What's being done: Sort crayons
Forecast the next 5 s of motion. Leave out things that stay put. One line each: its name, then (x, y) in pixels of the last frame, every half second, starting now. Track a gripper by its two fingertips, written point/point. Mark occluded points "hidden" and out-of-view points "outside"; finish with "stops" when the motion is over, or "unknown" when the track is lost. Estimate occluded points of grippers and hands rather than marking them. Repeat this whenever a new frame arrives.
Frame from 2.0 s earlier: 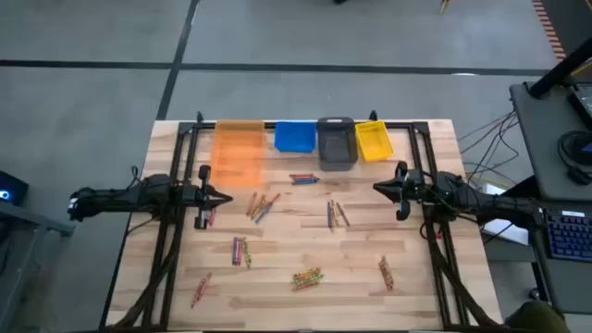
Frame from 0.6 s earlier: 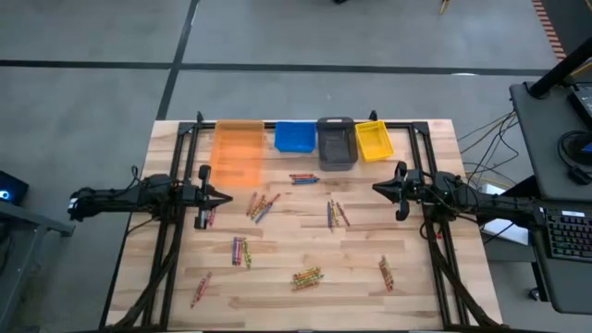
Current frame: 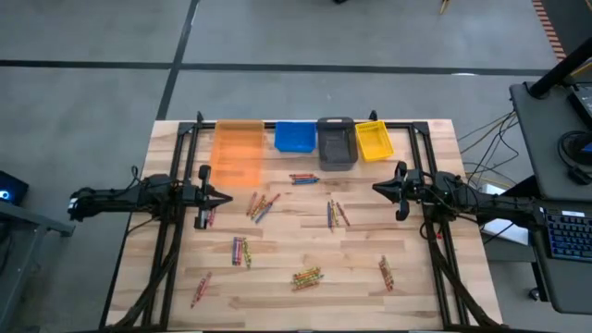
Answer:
robot's left gripper: (233, 200)/(233, 200) (233, 199)/(233, 199) (217, 187)/(217, 187) (235, 180)/(235, 180) (262, 197)/(262, 197) (279, 206)/(279, 206) (294, 206)/(294, 206) (292, 200)/(292, 200) (288, 197)/(288, 197) (286, 198)/(286, 198) (280, 192)/(280, 192)
robot's right gripper: (370, 190)/(370, 189) (370, 190)/(370, 189) (370, 185)/(370, 185) (365, 183)/(365, 182) (366, 190)/(366, 190) (358, 191)/(358, 190) (351, 188)/(351, 187) (347, 209)/(348, 209) (344, 209)/(345, 208) (341, 216)/(345, 211) (343, 214)/(345, 212)

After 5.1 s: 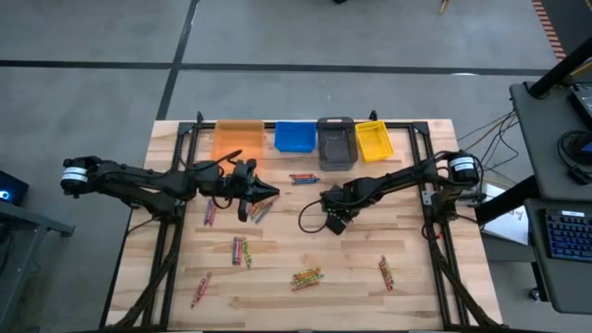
blue crayon: hidden (314, 217) (304, 220) (295, 221) stops
robot's left gripper: (279, 192)/(279, 192) (278, 184)/(278, 184) (270, 173)/(270, 173) (273, 173)/(273, 173) (275, 175)/(275, 175) (275, 176)/(275, 176) (277, 191)/(277, 191) (274, 205)/(274, 205) (274, 214)/(274, 214) (267, 220)/(267, 220) (266, 221)/(266, 221)
robot's right gripper: (343, 213)/(344, 212) (343, 204)/(343, 204) (331, 146)/(331, 146) (331, 136)/(331, 136) (330, 137)/(330, 136) (328, 138)/(332, 135) (326, 165)/(329, 161) (335, 213)/(335, 207) (344, 221)/(345, 215) (345, 218)/(345, 212) (339, 217)/(340, 211)

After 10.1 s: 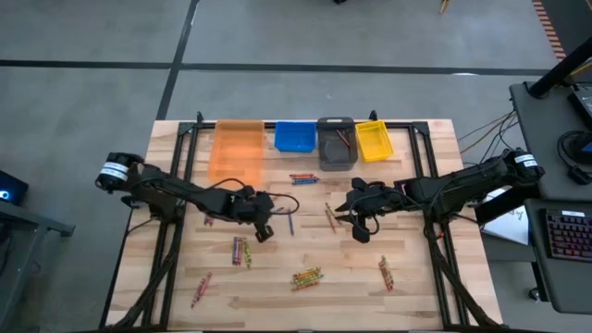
blue crayon: (272, 213) hidden hidden hidden hidden hidden hidden hidden (234, 154) stops
robot's left gripper: (270, 214)/(270, 214) (262, 194)/(262, 194) (239, 157)/(239, 157) (232, 147)/(232, 147) (230, 151)/(233, 152) (242, 152)/(245, 154) (253, 182)/(256, 185) (255, 216)/(256, 220) (248, 218)/(249, 221) (243, 207)/(245, 212) (212, 216)/(216, 219)
robot's right gripper: (335, 218)/(335, 212) (334, 218)/(335, 212) (332, 214)/(332, 208) (337, 173)/(339, 168) (338, 169)/(340, 164) (336, 176)/(338, 171) (336, 182)/(337, 177) (337, 183)/(338, 178) (342, 194)/(344, 189) stops

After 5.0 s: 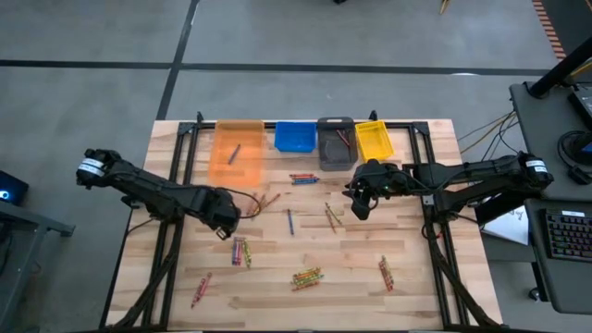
robot's left gripper: (212, 216)/(216, 219) (243, 224)/(246, 227) (262, 214)/(264, 218) (260, 213)/(262, 217) (260, 206)/(262, 211) (257, 206)/(259, 210) (258, 212)/(260, 216) (257, 213)/(259, 218) (255, 210)/(257, 214) stops

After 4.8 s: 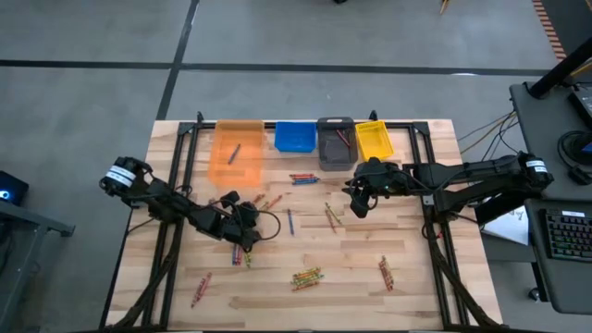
green crayon: (259, 210) (261, 212) (264, 208) (276, 200) (283, 199) (288, 197) (296, 196) (298, 180) (299, 159) hidden hidden
orange crayon: (273, 203) (285, 212) (289, 214) stops
robot's left gripper: (255, 211)/(257, 213) (256, 213)/(256, 213) (260, 210)/(260, 210) (272, 202)/(272, 202) (280, 201)/(280, 201) (287, 198)/(287, 198) (295, 198)/(295, 198) (294, 195)/(295, 198) (280, 179)/(284, 188) (250, 152)/(256, 160) (244, 144)/(250, 150)
robot's right gripper: (342, 190)/(345, 185) (342, 190)/(345, 185) (339, 189)/(341, 184) (310, 199)/(310, 193) (299, 199)/(298, 192) (298, 196)/(298, 189) (298, 195)/(298, 189) (298, 191)/(298, 190) (296, 157)/(296, 157) (289, 124)/(289, 124) (285, 125)/(285, 124)

